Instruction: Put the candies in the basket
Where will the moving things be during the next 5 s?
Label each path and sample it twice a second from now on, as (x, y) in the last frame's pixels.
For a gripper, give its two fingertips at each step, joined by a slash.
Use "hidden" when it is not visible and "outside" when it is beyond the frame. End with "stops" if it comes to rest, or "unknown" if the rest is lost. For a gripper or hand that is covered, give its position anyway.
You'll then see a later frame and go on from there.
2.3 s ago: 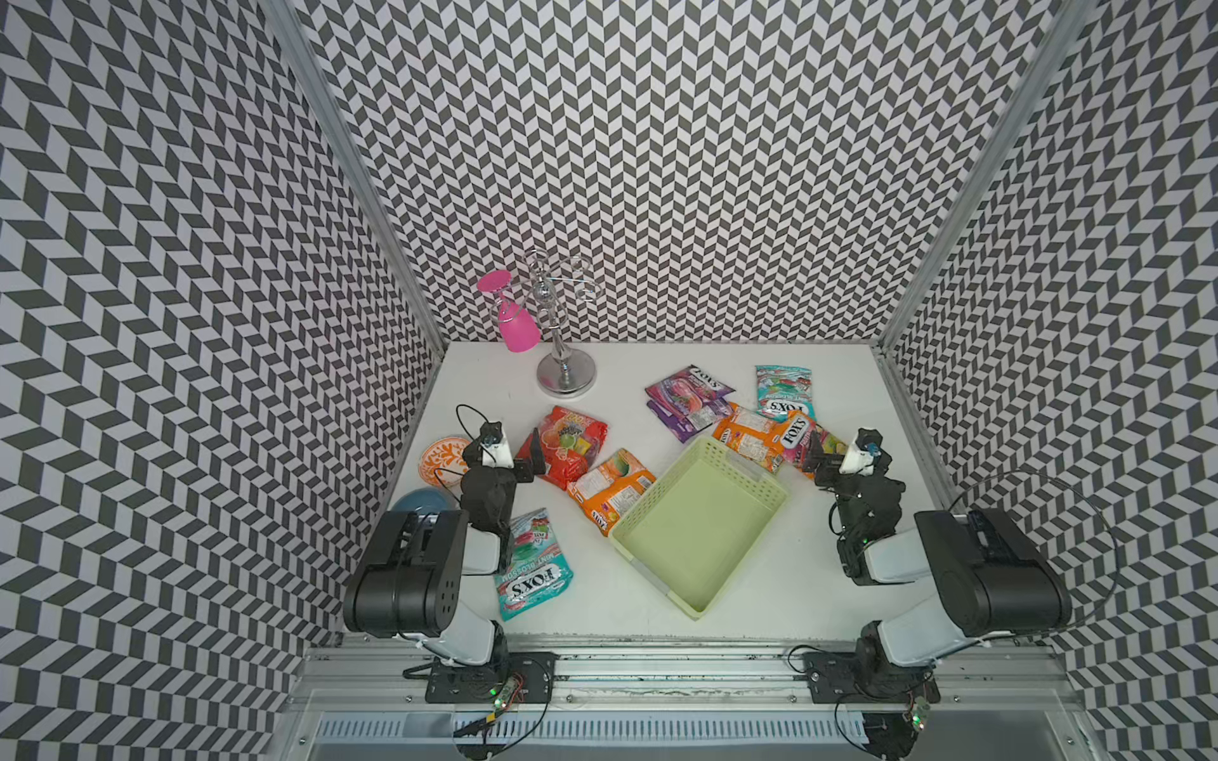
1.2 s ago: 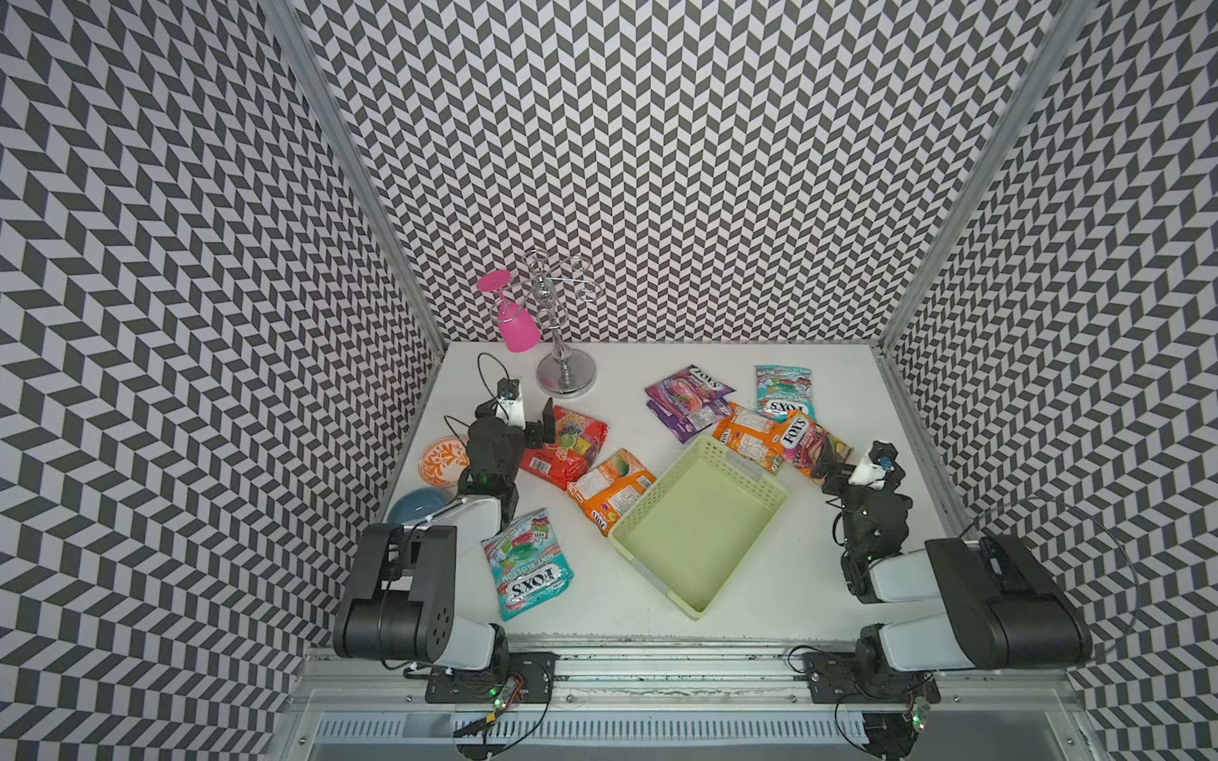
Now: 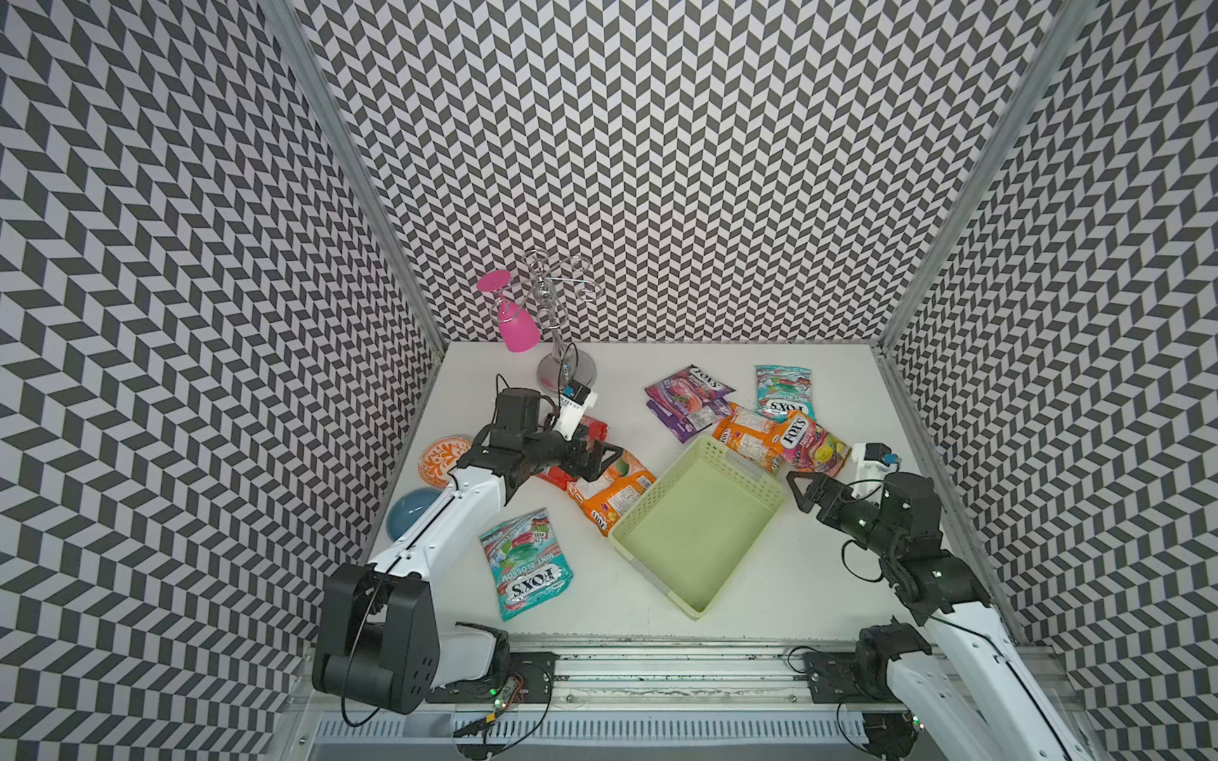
light green plastic basket: (698, 523) (698, 523) (691, 517) (683, 502) (681, 501) (673, 497) (658, 492) stops
orange candy bag: (611, 489) (611, 489) (603, 487) (599, 483) (597, 482) (584, 483) (561, 486) stops
red candy bag: (563, 445) (563, 445) (563, 445) (558, 445) (552, 445) (535, 444) (512, 442) stops
robot's left gripper: (589, 430)/(622, 451) (618, 449)/(646, 472) (608, 447)/(639, 467) (585, 431)/(619, 448) (564, 412)/(603, 425) (552, 404)/(592, 416) (542, 401)/(584, 412) (546, 402)/(588, 414) (550, 408)/(592, 421) (514, 447)/(556, 458) (512, 475)/(544, 480)
robot's right gripper: (787, 477)/(818, 491) (750, 520)/(779, 530) (731, 494)/(756, 505) (715, 472)/(743, 478) (734, 502)/(755, 506) (715, 486)/(724, 486) (689, 472)/(697, 472) (681, 425)/(706, 424) (694, 382)/(720, 386) (710, 391)/(740, 394) (733, 387)/(771, 391)

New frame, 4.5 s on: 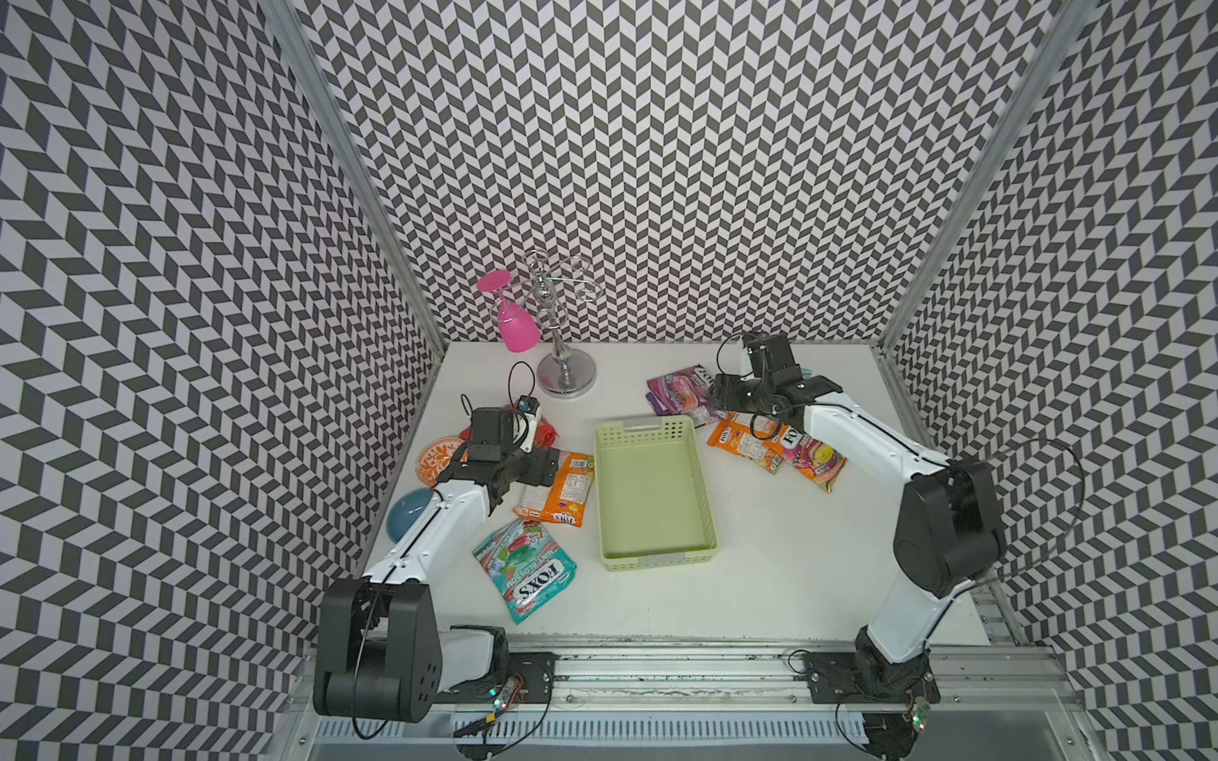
orange candy bag: (554, 487) (554, 487) (554, 487) (554, 486) (550, 479) (539, 453) (561, 404) (617, 433) (638, 471) (648, 506) (654, 528)
robot's left gripper: (514, 447)/(556, 458) (512, 475)/(544, 480) (518, 474)/(548, 476) (531, 477)/(545, 477) (535, 469)/(536, 469) (529, 437)/(530, 437) (549, 382)/(550, 383) (612, 416)/(613, 417) (647, 455)/(648, 456) (656, 509)/(656, 510) (664, 514)/(664, 515)
robot's right gripper: (710, 391)/(740, 394) (733, 387)/(771, 391) (749, 387)/(794, 390) (756, 395)/(804, 397) (760, 395)/(808, 397) (764, 392)/(813, 394) (771, 401)/(821, 402) (776, 410)/(827, 410) (779, 417)/(831, 417) stops

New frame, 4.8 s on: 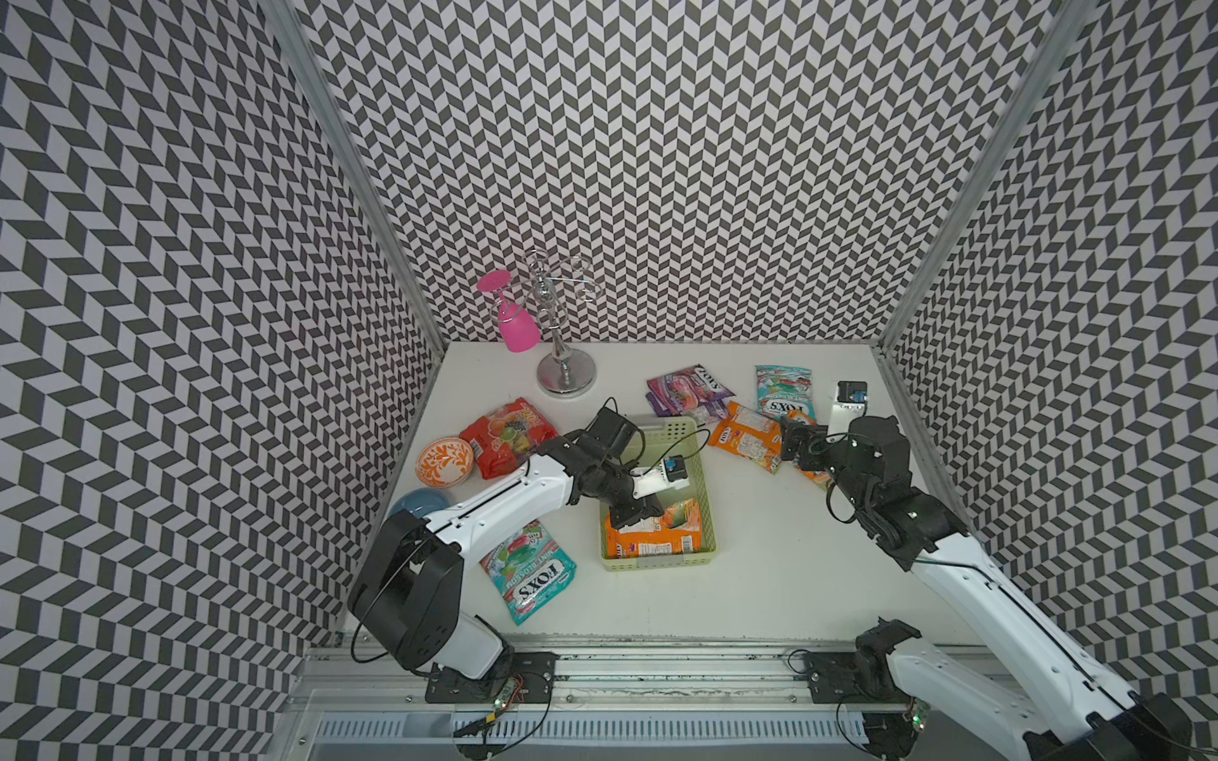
orange candy bag: (813, 447) (813, 447) (813, 447) (813, 447) hidden hidden hidden (814, 443) (814, 443) (810, 444) (786, 445)
robot's left gripper: (661, 512)/(661, 513) (664, 511)/(666, 522) (658, 494)/(667, 523) (612, 437)/(640, 475) (558, 411)/(599, 436) (541, 404)/(585, 425) stops
robot's right gripper: (783, 419)/(835, 420) (782, 421)/(833, 421) (781, 425)/(833, 426) (780, 430)/(831, 430) (767, 446)/(811, 447) (782, 461)/(820, 460) (786, 477)/(819, 470) (796, 474)/(819, 466) (801, 472)/(817, 466) (808, 466)/(809, 465) (800, 452)/(800, 452)

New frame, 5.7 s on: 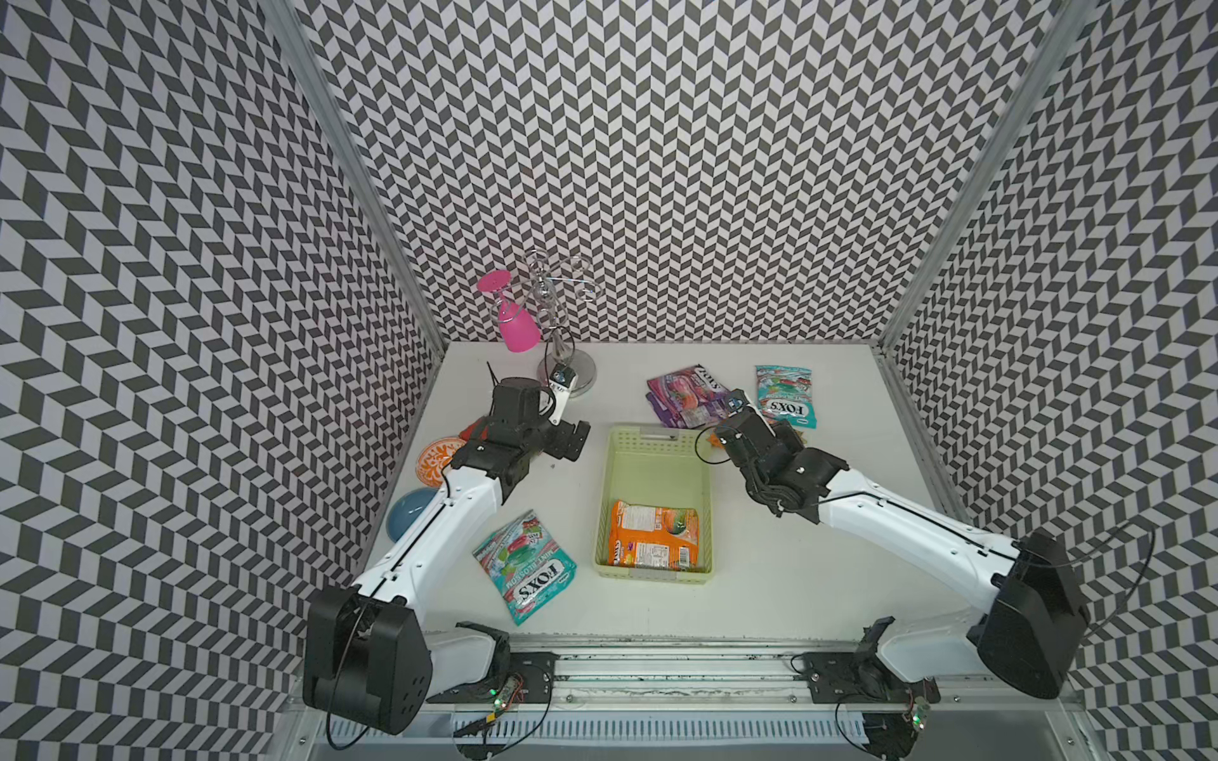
orange candy bag: (752, 447) (716, 458) (680, 469) (657, 480) (652, 488) (651, 484) (649, 488) (647, 482) stops
robot's right gripper: (769, 431)/(770, 430) (704, 433)/(705, 432) (675, 447)/(675, 446) (667, 464)/(668, 463) (667, 500)/(667, 499) (654, 489)/(655, 488) (655, 500)/(655, 499) (650, 480)/(651, 479) (639, 499)/(652, 481) (636, 481)/(639, 478) (642, 480)/(642, 479)

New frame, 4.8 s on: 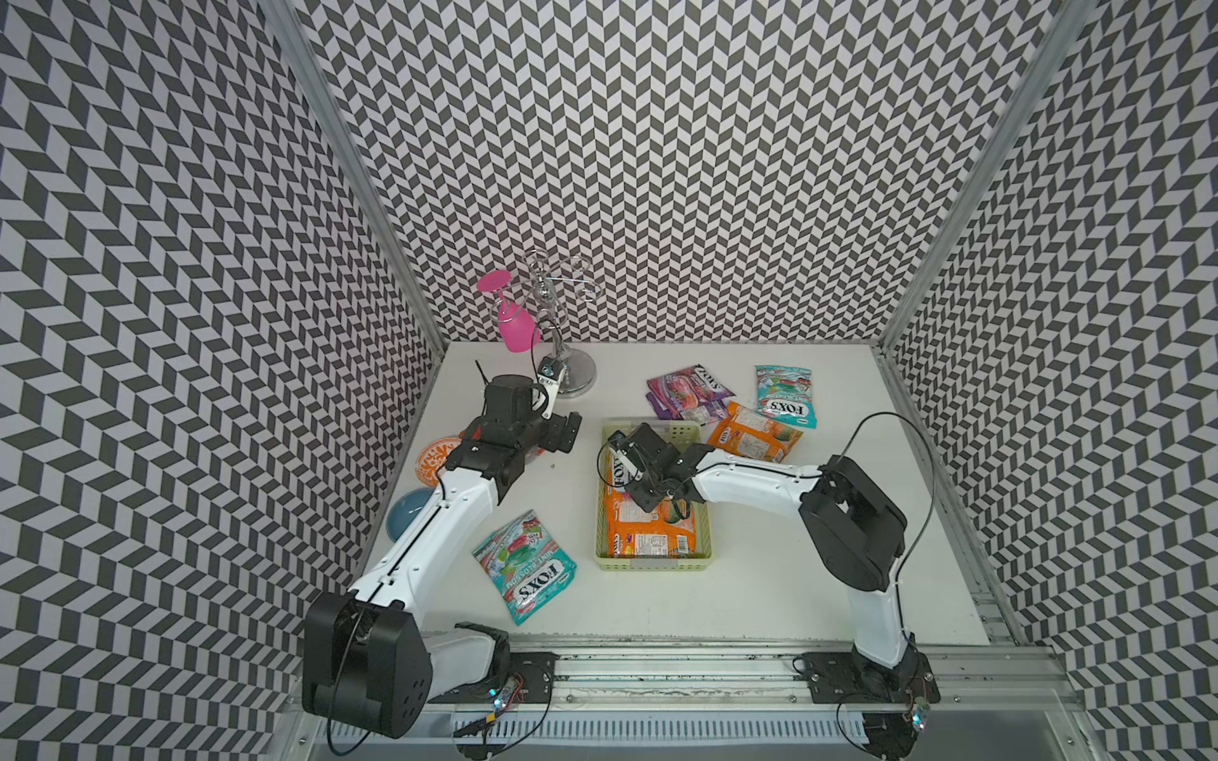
orange candy bag: (756, 438) hidden hidden hidden (756, 438) (756, 438) (758, 435) (761, 432) (761, 434) hidden (726, 424)
robot's left gripper: (528, 396)/(574, 415) (530, 397)/(576, 415) (537, 400)/(583, 420) (541, 437)/(584, 474) (551, 457)/(587, 503) (552, 468)/(585, 517) stops
robot's right gripper: (640, 483)/(641, 483) (647, 466)/(648, 465) (683, 429)/(697, 420) (721, 436)/(754, 420) (732, 441)/(761, 425) (734, 456)/(758, 440) (736, 454)/(758, 440) (747, 445)/(753, 441) (755, 436)/(756, 435) (754, 431)/(755, 430) (748, 409)/(749, 409)

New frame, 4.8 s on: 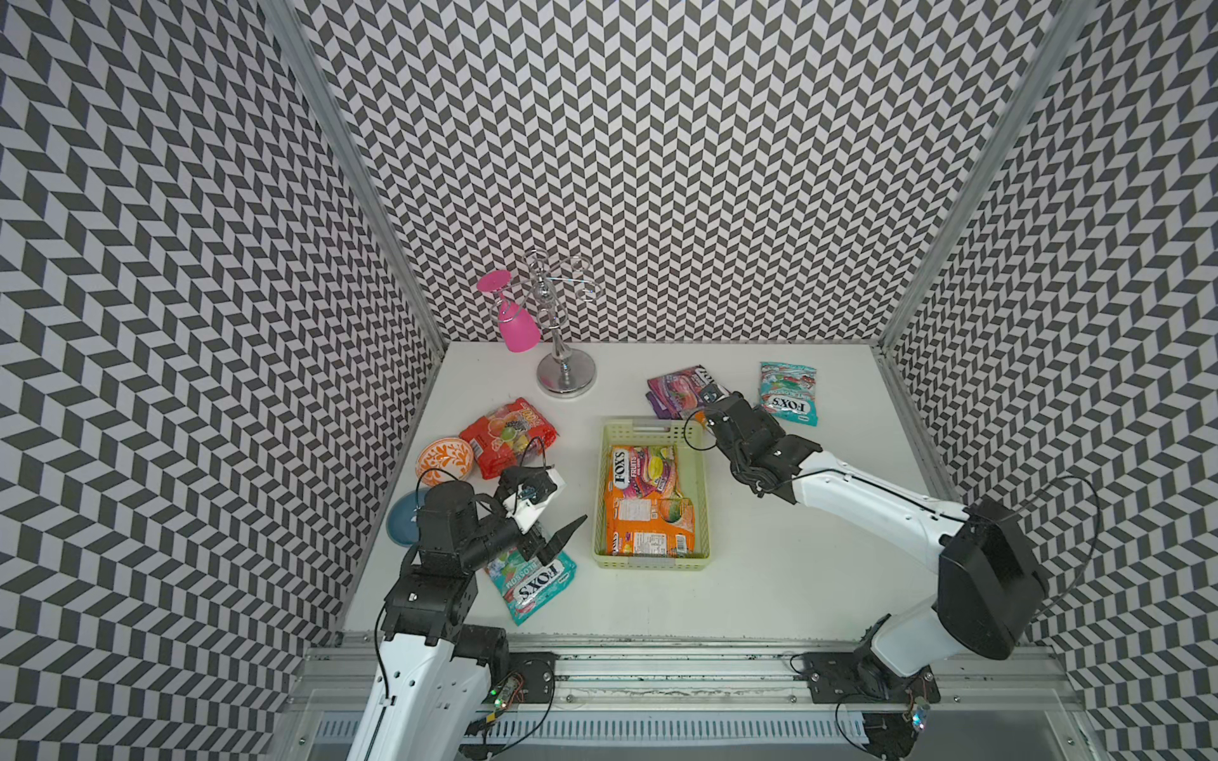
orange candy bag: (735, 428) (709, 416) (670, 418) (658, 442) (657, 437) (657, 437) (657, 438) (657, 436) (653, 442) (642, 453) (649, 470)
robot's right gripper: (749, 419)/(750, 419) (727, 401)/(728, 400) (680, 405)/(681, 404) (652, 420)/(653, 419) (649, 413)/(650, 412) (649, 401)/(669, 377) (643, 418)/(659, 402) (650, 418)/(657, 411) (657, 420)/(658, 419) (639, 434)/(639, 433) (641, 453)/(641, 453)

